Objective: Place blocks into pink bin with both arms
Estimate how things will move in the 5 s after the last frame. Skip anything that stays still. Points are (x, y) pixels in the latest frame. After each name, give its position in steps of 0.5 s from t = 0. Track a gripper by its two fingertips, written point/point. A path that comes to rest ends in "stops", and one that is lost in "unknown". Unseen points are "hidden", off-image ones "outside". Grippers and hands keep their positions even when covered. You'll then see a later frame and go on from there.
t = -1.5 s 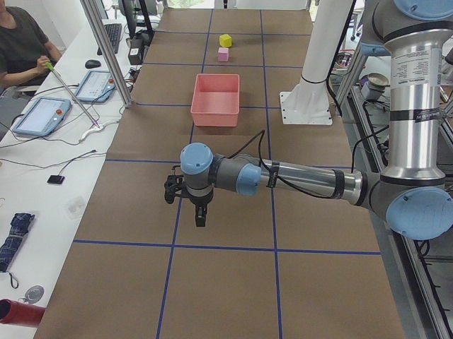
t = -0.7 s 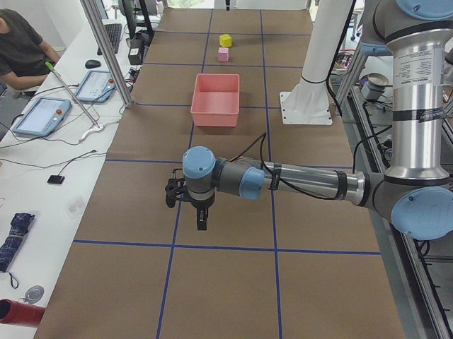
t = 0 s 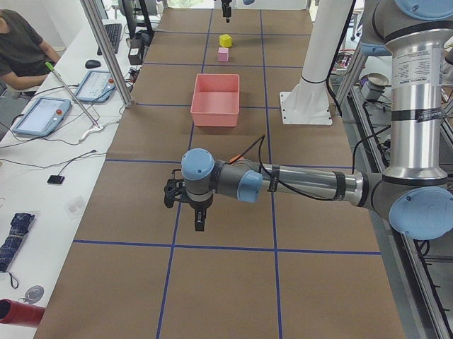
yellow block: (225, 41) (225, 41) (225, 41) (224, 40) (223, 38) (221, 36) (217, 38) (213, 47) (219, 65) (225, 83) (225, 92)
robot's left gripper: (201, 227)/(203, 203) (200, 228)/(202, 205) (200, 229)/(202, 206) (200, 230)/(202, 206) (200, 230)/(202, 207) (196, 209)/(199, 188) (206, 175)/(210, 157) (217, 164)/(227, 150) (222, 167)/(237, 156) (229, 167)/(243, 156) (232, 167)/(246, 157)
robot's right gripper: (226, 19)/(223, 14) (228, 26)/(223, 20) (230, 30)/(224, 25) (227, 36)/(221, 31) (226, 38)/(220, 33) (225, 38)/(221, 35) (215, 32)/(213, 28) (211, 46)/(211, 42) (221, 67)/(222, 63) (227, 85)/(228, 80) (224, 85)/(226, 79)

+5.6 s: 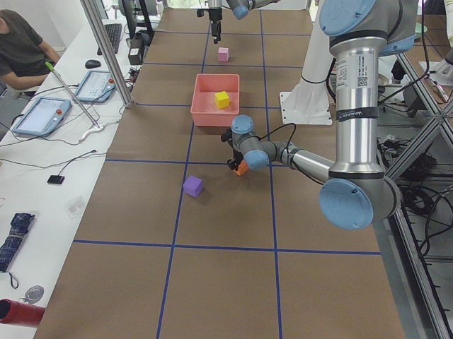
pink block: (223, 54) (223, 54) (223, 54) hidden hidden hidden (220, 58) (214, 62) (210, 66) (211, 74) (212, 82)
orange block: (242, 166) hidden hidden hidden (224, 107) hidden hidden hidden (226, 108) stops
robot's left gripper: (235, 170)/(248, 161) (237, 159)/(246, 152) (219, 122)/(227, 114) (209, 98)/(216, 90) (215, 100)/(221, 92) (209, 101)/(218, 88) (191, 140)/(203, 127) (173, 187)/(189, 175) (175, 196)/(188, 181) (177, 191)/(188, 176) (184, 187)/(192, 171)
robot's right gripper: (215, 42)/(218, 39) (222, 35)/(222, 30) (224, 43)/(225, 37) (222, 49)/(224, 43) (220, 52)/(221, 45) (220, 54)/(222, 47) (219, 53)/(219, 49) (209, 53)/(211, 50) (208, 65)/(210, 63) (213, 79)/(215, 76) (214, 82)/(217, 76)

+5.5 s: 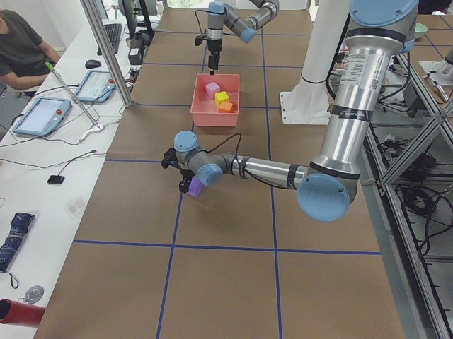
purple block: (195, 186) (197, 183) hidden hidden hidden hidden hidden hidden (205, 107) stops
robot's left gripper: (187, 191)/(195, 175) (191, 188)/(197, 176) (190, 150)/(193, 139) (202, 98)/(200, 88) (210, 98)/(208, 89) (205, 103)/(204, 93) (202, 119)/(202, 103) (199, 173)/(205, 155) (188, 232)/(196, 210) (196, 238)/(201, 213) (203, 241)/(205, 216)
robot's right gripper: (212, 74)/(215, 69) (206, 48)/(209, 44) (213, 36)/(215, 31) (217, 33)/(218, 28) (217, 34)/(218, 28) (218, 34)/(219, 28) (219, 28)/(219, 23) (222, 13)/(221, 7) (225, 8)/(225, 3) stops

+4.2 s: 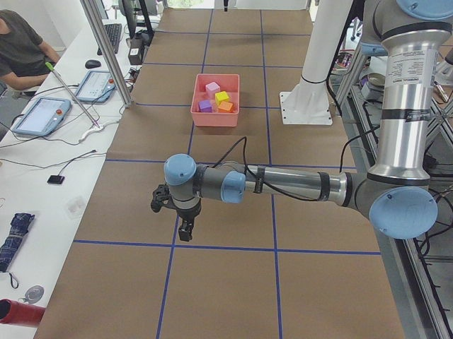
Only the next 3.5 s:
robot's left gripper: (189, 237)/(197, 214) (201, 239)/(205, 215) (199, 240)/(201, 216) (191, 236)/(194, 212) stops

